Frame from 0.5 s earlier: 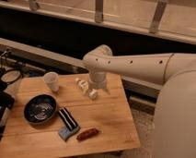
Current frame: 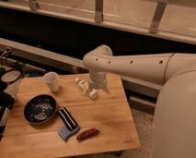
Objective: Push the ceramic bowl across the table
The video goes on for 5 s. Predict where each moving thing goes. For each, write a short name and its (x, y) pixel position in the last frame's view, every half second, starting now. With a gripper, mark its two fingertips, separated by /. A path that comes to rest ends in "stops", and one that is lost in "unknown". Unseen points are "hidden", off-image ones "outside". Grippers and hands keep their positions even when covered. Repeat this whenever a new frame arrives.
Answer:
robot's right gripper: (86, 96)/(108, 94) (86, 96)/(108, 94) (86, 96)/(108, 94) (86, 96)/(108, 93) (85, 95)/(106, 92) (84, 95)/(105, 91) (83, 95)/(105, 91) (83, 96)/(104, 92) (83, 97)/(103, 92) (83, 98)/(103, 93) (82, 99)/(102, 94)

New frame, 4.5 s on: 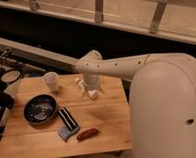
robot's right gripper: (83, 98)/(103, 93) (82, 99)/(102, 94) (84, 99)/(100, 95) (77, 93)/(81, 92) (70, 94)/(71, 94) (67, 95)/(68, 95) (67, 97)/(68, 97) (62, 99)/(63, 99) (58, 101)/(59, 101) (53, 104)/(58, 101) (54, 101)/(70, 94)

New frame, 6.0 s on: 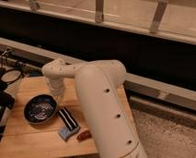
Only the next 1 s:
dark ceramic bowl: (40, 110) (32, 114) (27, 117)
robot's right gripper: (57, 104)/(62, 102) (51, 106)/(52, 105) (46, 108)/(47, 108)

